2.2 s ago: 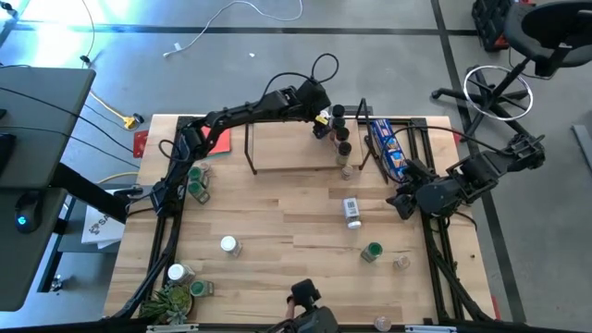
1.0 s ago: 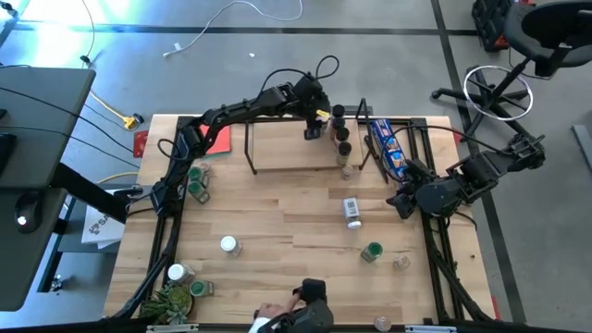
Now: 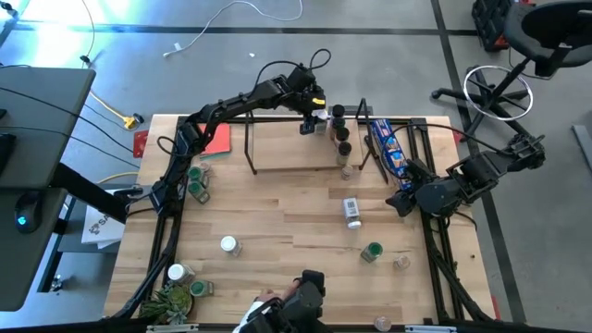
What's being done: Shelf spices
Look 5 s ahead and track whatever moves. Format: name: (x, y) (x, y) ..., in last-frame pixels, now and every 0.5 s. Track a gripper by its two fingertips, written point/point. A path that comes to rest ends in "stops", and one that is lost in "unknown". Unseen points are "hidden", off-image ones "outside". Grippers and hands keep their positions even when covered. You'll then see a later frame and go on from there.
white-capped spice jar: (352, 213) (352, 213) (352, 213) (352, 213) (352, 213) hidden hidden hidden hidden (331, 227) (331, 227)
robot's left gripper: (325, 108)/(324, 121) (326, 105)/(325, 121) (325, 101)/(324, 118) (327, 99)/(327, 117) (319, 122)/(323, 139) (288, 145)/(294, 163) (287, 150)/(291, 169) (289, 149)/(295, 168) (290, 154)/(296, 173) stops
robot's right gripper: (386, 201)/(397, 195) (386, 201)/(396, 196) (385, 201)/(395, 196) (385, 202)/(395, 195) (382, 225)/(377, 209) (361, 217)/(347, 209) (361, 211)/(347, 203) (357, 211)/(343, 204) (346, 222)/(336, 216) (341, 222)/(333, 215) (338, 225)/(326, 213)

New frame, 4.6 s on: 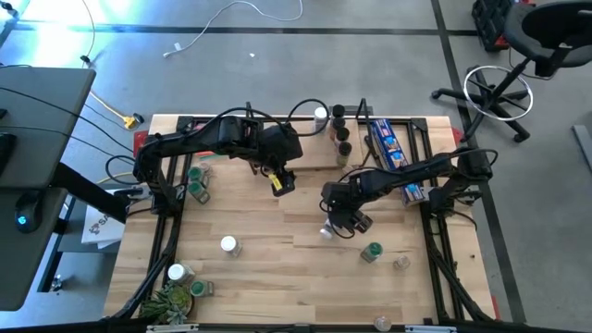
white-capped spice jar: (331, 227) (331, 227) (332, 228) (337, 205) (340, 181) (337, 178) (333, 177) (315, 177) (310, 156) hidden hidden
robot's left gripper: (290, 157)/(296, 176) (290, 157)/(296, 176) (290, 161)/(295, 181) (291, 151)/(292, 172) (325, 145)/(319, 168) (339, 163)/(330, 185) (342, 168)/(335, 185) (320, 171)/(316, 184) (314, 149)/(316, 160) (315, 138)/(317, 149) (326, 123)/(328, 137)
robot's right gripper: (341, 222)/(332, 214) (339, 225)/(325, 214) (340, 225)/(330, 217) (346, 215)/(339, 209) (348, 193)/(338, 191) (347, 191)/(336, 188) (345, 190)/(335, 187) (339, 183)/(331, 180) (362, 168)/(367, 161) (383, 147)/(391, 143) (377, 150)/(386, 146)

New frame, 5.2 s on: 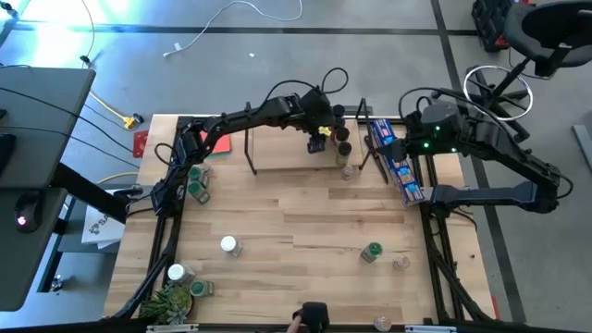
robot's left gripper: (325, 122)/(327, 136) (313, 133)/(315, 145) (313, 135)/(317, 144) (315, 132)/(320, 140) (315, 130)/(322, 138) (314, 129)/(321, 136) (316, 133)/(321, 142) (326, 125)/(327, 131) stops

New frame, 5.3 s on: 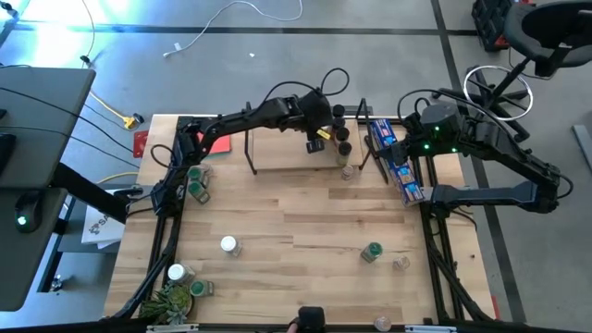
white-capped spice jar: (231, 246) (231, 246) hidden (231, 246) (231, 246) (231, 246) hidden hidden hidden (321, 177) hidden
robot's left gripper: (323, 123)/(324, 130) (304, 146)/(306, 155) (254, 219)/(252, 230) (239, 229)/(233, 248) (233, 234)/(224, 253) (233, 237)/(228, 253) (255, 229)/(253, 242) (307, 186)/(310, 196) (312, 175)/(317, 188) (317, 171)/(316, 185) (323, 174)/(318, 188)
robot's right gripper: (376, 153)/(385, 149) (373, 150)/(381, 141) (370, 153)/(375, 137) (368, 152)/(374, 138) (368, 154)/(373, 141) (368, 153)/(373, 141) (368, 153)/(373, 141) (378, 160)/(383, 148) (387, 158)/(394, 147) stops

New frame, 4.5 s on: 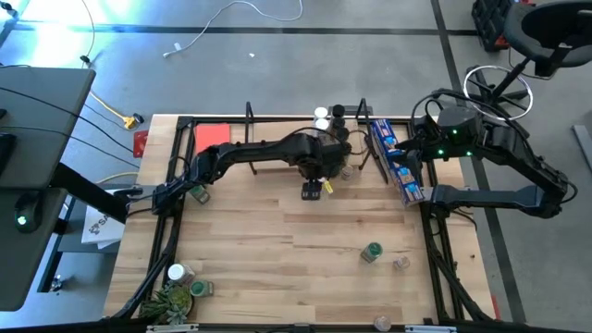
robot's left gripper: (317, 171)/(316, 185) (323, 174)/(318, 188) (319, 177)/(316, 188) (316, 156)/(317, 167) (323, 135)/(325, 147) (326, 130)/(327, 144) (331, 135)/(331, 144) (327, 135)/(327, 143) (324, 139)/(324, 147) (323, 137)/(324, 145) (325, 133)/(326, 143)

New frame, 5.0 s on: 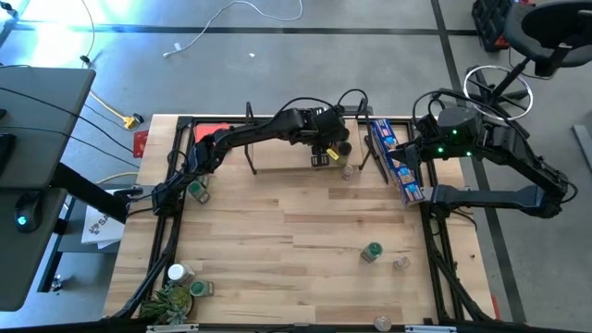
white-capped spice jar: (181, 274) (181, 274) (181, 274) (181, 274) (181, 274) (181, 274) (193, 267) (212, 255) (231, 243) (265, 225) (290, 211)
robot's left gripper: (325, 133)/(326, 143) (309, 126)/(314, 138) (269, 195)/(277, 206) (202, 265)/(216, 274) (172, 262)/(189, 272) (169, 267)/(185, 278) (171, 268)/(185, 279) (176, 268)/(186, 276) (212, 244)/(223, 249) (261, 215)/(271, 222) (289, 196)/(300, 204)
robot's right gripper: (387, 154)/(395, 148) (386, 154)/(394, 146) (379, 151)/(386, 137) (367, 156)/(371, 140) (366, 156)/(371, 140) (366, 155)/(371, 140) (366, 155)/(372, 141) (366, 155)/(372, 141) (365, 154)/(370, 139) (368, 155)/(373, 141) (374, 158)/(379, 144)

